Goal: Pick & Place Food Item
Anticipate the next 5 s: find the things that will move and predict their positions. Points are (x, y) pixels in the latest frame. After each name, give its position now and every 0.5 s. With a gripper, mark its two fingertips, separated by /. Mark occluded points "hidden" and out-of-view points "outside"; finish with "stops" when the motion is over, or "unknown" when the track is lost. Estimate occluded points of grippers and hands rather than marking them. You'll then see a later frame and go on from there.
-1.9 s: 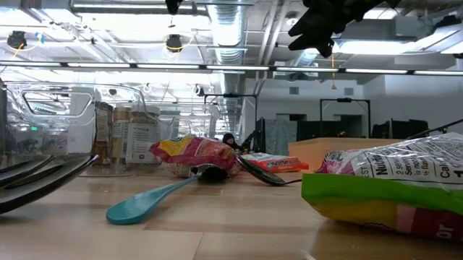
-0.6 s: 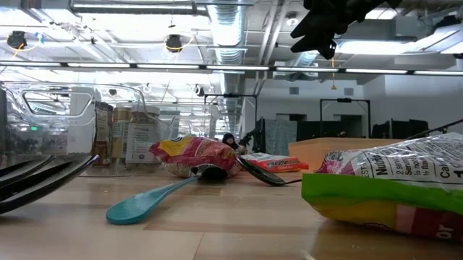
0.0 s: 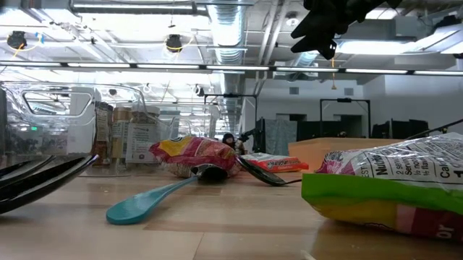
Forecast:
teal-handled metal spoon: (16, 172) (16, 172) (16, 172) (18, 159) (23, 125) hidden (186, 35) (225, 42) (247, 29) (258, 27) (255, 39)
robot's left gripper: outside outside outside outside outside outside (183, 22)/(183, 22) (238, 40)/(238, 39) (253, 25)/(253, 25) (262, 21)/(262, 20) (259, 39)/(259, 39)
robot's right gripper: (291, 38)/(292, 51) (292, 43)/(293, 55) (293, 44)/(293, 56) (293, 44)/(293, 56) (293, 44)/(293, 55) (291, 42)/(291, 53) (283, 27)/(283, 41) (277, 6)/(278, 20) (274, 6)/(275, 19) (267, 1)/(269, 14) (264, 5)/(266, 18)

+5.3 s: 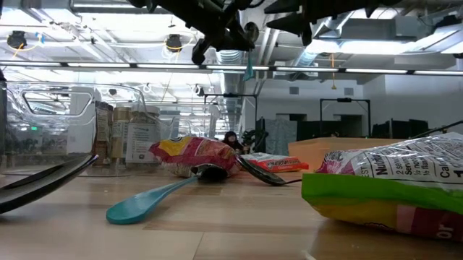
teal-handled metal spoon: (250, 51) (250, 54) (250, 55) (250, 53) (251, 53) (275, 67) (305, 84) (335, 102) hidden hidden hidden
robot's left gripper: (253, 47)/(254, 47) (253, 50)/(253, 50) (254, 51)/(254, 50) (255, 48)/(256, 48) (250, 55)/(258, 46) (244, 62)/(259, 50) stops
robot's right gripper: (264, 13)/(267, 25) (251, 28)/(254, 40) (252, 31)/(255, 39) (254, 37)/(254, 37) (254, 37)/(254, 37) (270, 58)/(270, 58) (311, 86)/(311, 86) (332, 97)/(332, 97) (336, 118)/(336, 118) (342, 134)/(342, 134) (344, 138)/(344, 138)

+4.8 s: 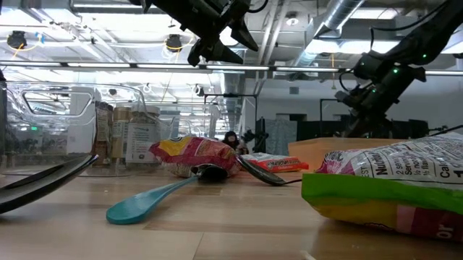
robot's left gripper: (244, 61)/(257, 50) (244, 61)/(257, 50) (244, 61)/(257, 50) (244, 61)/(257, 50) (244, 62)/(257, 50) (245, 61)/(258, 50) (245, 61)/(258, 50) (247, 28)/(255, 16) outside outside outside
robot's right gripper: (345, 139)/(345, 139) (344, 138)/(344, 138) (344, 138)/(345, 138) (340, 135)/(345, 138) (329, 126)/(332, 129) (307, 51)/(306, 58) (311, 3)/(307, 12) outside/(305, 7) outside stops

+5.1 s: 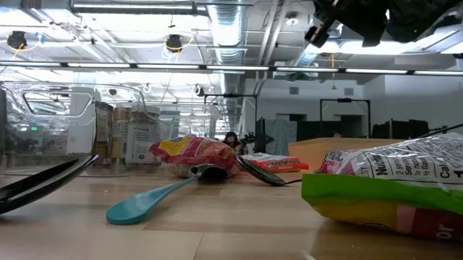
teal-handled metal spoon: (33, 189) (33, 189) (33, 189) (33, 190) (35, 191) (37, 191) (36, 187) (62, 128) (134, 38) (215, 31) (240, 28)
robot's left gripper: outside outside outside outside outside outside outside outside (147, 29)/(147, 29) (226, 38)/(226, 37) (243, 27)/(243, 27)
robot's right gripper: outside outside outside outside outside outside outside outside outside outside outside/(276, 6)

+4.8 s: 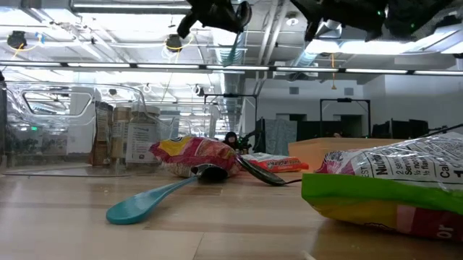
teal-handled metal spoon: (237, 34) (245, 21) (257, 17) (260, 19) (260, 19) (260, 20) (264, 26) (282, 42) (323, 64) (346, 101) (347, 123)
robot's left gripper: (242, 31)/(242, 30) (246, 17)/(246, 17) (256, 9)/(256, 9) (260, 8)/(260, 8) (260, 10)/(260, 10) (261, 8)/(262, 8) (259, 15)/(260, 13) (243, 21)/(251, 14) (221, 15)/(228, 10) (221, 18)/(227, 14) (221, 18)/(227, 14)
robot's right gripper: outside (274, 1)/(274, 15) (269, 12)/(270, 25) (257, 20)/(259, 32) (258, 22)/(258, 29) (258, 25)/(258, 26) (259, 30)/(259, 30) (282, 49)/(282, 49) (319, 67)/(319, 67) (340, 103)/(340, 103) (347, 118)/(347, 118)

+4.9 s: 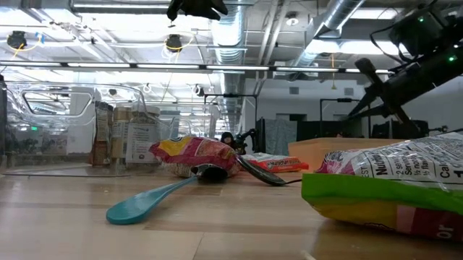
robot's right gripper: (348, 118)/(348, 118) (343, 131)/(343, 131) (344, 134)/(344, 134) (343, 132)/(345, 134) (336, 121)/(340, 126) (321, 102)/(321, 102) (305, 130)/(305, 130) (304, 149)/(304, 149) (300, 148)/(300, 148) (301, 148)/(301, 148) (292, 146)/(292, 146)

